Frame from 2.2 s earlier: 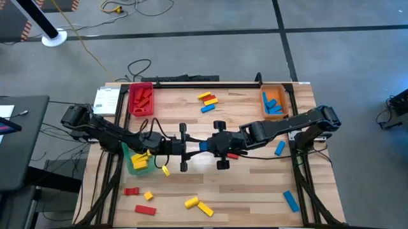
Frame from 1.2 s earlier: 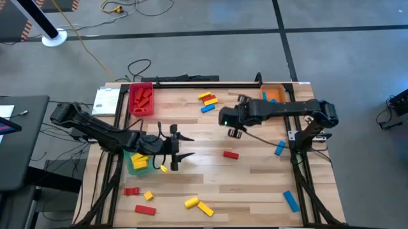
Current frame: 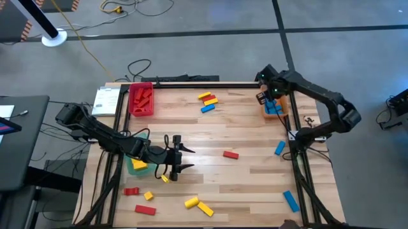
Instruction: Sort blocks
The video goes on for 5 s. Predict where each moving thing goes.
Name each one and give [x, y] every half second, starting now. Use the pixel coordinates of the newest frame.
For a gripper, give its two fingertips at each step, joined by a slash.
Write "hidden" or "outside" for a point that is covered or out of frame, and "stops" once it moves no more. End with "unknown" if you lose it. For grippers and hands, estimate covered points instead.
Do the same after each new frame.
robot's left gripper: [195, 153]/[194, 165] [195, 153]/[194, 165] [195, 153]/[194, 165] [195, 153]/[195, 165] [195, 158]/[193, 170] [192, 158]/[190, 169] [192, 158]/[190, 169] [190, 160]/[188, 171] [187, 168]/[184, 179] [177, 180]/[172, 190] [158, 188]/[154, 198]
robot's right gripper: [269, 97]/[274, 95] [270, 104]/[275, 102] [268, 108]/[276, 105] [265, 104]/[273, 101] [256, 114]/[262, 108] [257, 143]/[261, 135] [255, 160]/[258, 152] [255, 172]/[258, 163] [256, 177]/[258, 168] [250, 181]/[252, 172] [241, 180]/[242, 171]

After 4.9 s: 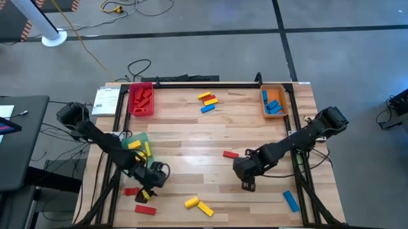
yellow cube: [149, 195] [149, 195] [149, 195] hidden hidden hidden hidden hidden [142, 151] stops
robot's left gripper: [162, 186]/[157, 196] [149, 190]/[148, 200] [150, 189]/[151, 199] [148, 188]/[150, 197] [147, 188]/[147, 194] [154, 177]/[154, 183] [160, 160]/[161, 166] [140, 152]/[141, 158] [135, 155]/[136, 161] [137, 158]/[139, 165] [146, 156]/[148, 166]
robot's right gripper: [242, 181]/[244, 171] [237, 177]/[238, 168] [236, 176]/[237, 167] [236, 176]/[237, 166] [235, 177]/[235, 167] [230, 178]/[230, 169] [218, 179]/[217, 168] [216, 177]/[215, 166] [228, 164]/[229, 155] [233, 158]/[236, 149] [233, 161]/[235, 152]

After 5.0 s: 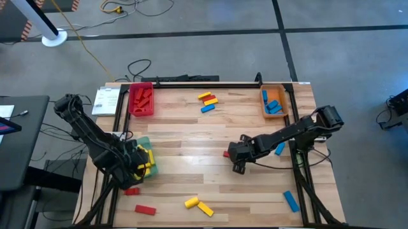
red block: [231, 155] [231, 155] [231, 155] [231, 155] [227, 156] [219, 161] [210, 165] [205, 164] [200, 165] stops
robot's left gripper: [146, 156]/[148, 166] [159, 154]/[160, 165] [160, 153]/[161, 164] [167, 155]/[168, 166] [171, 154]/[171, 165] [180, 148]/[181, 159] [195, 154]/[194, 164] [198, 160]/[195, 168] [199, 162]/[196, 168] [199, 165]/[198, 169] [198, 167]/[197, 170]
robot's right gripper: [233, 161]/[235, 152] [232, 157]/[234, 153] [232, 159]/[234, 152] [232, 159]/[234, 152] [232, 160]/[233, 155] [220, 165]/[220, 162] [213, 168]/[212, 165] [207, 169]/[206, 165] [203, 169]/[202, 166] stops

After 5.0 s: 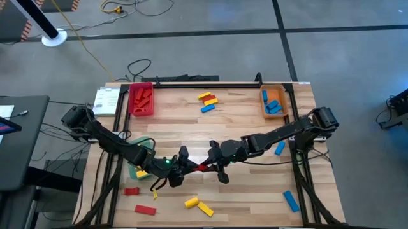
red block: [200, 168] [200, 168] [188, 148] [173, 123] hidden hidden hidden hidden hidden hidden [143, 102]
robot's left gripper: [198, 167]/[197, 170] [198, 168]/[197, 170] [194, 161]/[193, 163] [174, 123]/[174, 125] [144, 99]/[145, 101] [138, 101]/[139, 103] [142, 100]/[144, 102] [141, 96]/[146, 102] [155, 100]/[158, 106] [165, 111]/[167, 118] [175, 125]/[176, 133]
robot's right gripper: [202, 172]/[202, 168] [203, 173]/[202, 168] [210, 170]/[209, 160] [220, 174]/[219, 163] [229, 180]/[229, 170] [233, 186]/[233, 176] [240, 191]/[241, 180] [250, 189]/[252, 179] [264, 189]/[269, 180] [275, 192]/[280, 184] [285, 198]/[292, 190]

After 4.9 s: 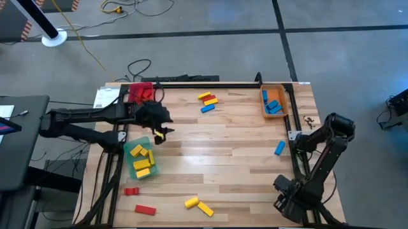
long blue block: hidden hidden hidden hidden [292, 202] [293, 202] [290, 202] [277, 199] [261, 189] [257, 190] [257, 188]
robot's left gripper: [173, 122]/[174, 130] [180, 137]/[180, 145] [183, 143]/[182, 152] [183, 146]/[181, 154] stops
robot's right gripper: [284, 197]/[290, 189] [286, 200]/[293, 193] [284, 198]/[292, 191] [279, 198]/[284, 193] [272, 195]/[275, 192] [287, 202]/[289, 198] [289, 203]/[291, 199] [274, 197]/[276, 193] [257, 189]/[258, 185] [261, 195]/[264, 187] [258, 195]/[264, 185]

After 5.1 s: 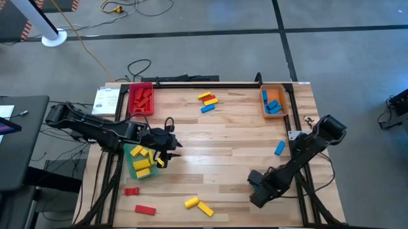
long blue block: [258, 188] hidden hidden hidden hidden hidden hidden [270, 102] stops
robot's left gripper: [182, 147]/[181, 156] [182, 149]/[180, 157] [185, 149]/[183, 157] [187, 156]/[184, 165] [187, 157]/[185, 166] [185, 159]/[183, 168] [185, 161]/[182, 170] stops
robot's right gripper: [257, 194]/[263, 184] [257, 191]/[262, 184] [248, 186]/[250, 182] [241, 162]/[243, 157] [236, 139]/[238, 134] [243, 109]/[247, 105] [264, 93]/[268, 90] [272, 101]/[277, 99] [272, 105]/[277, 103] stops

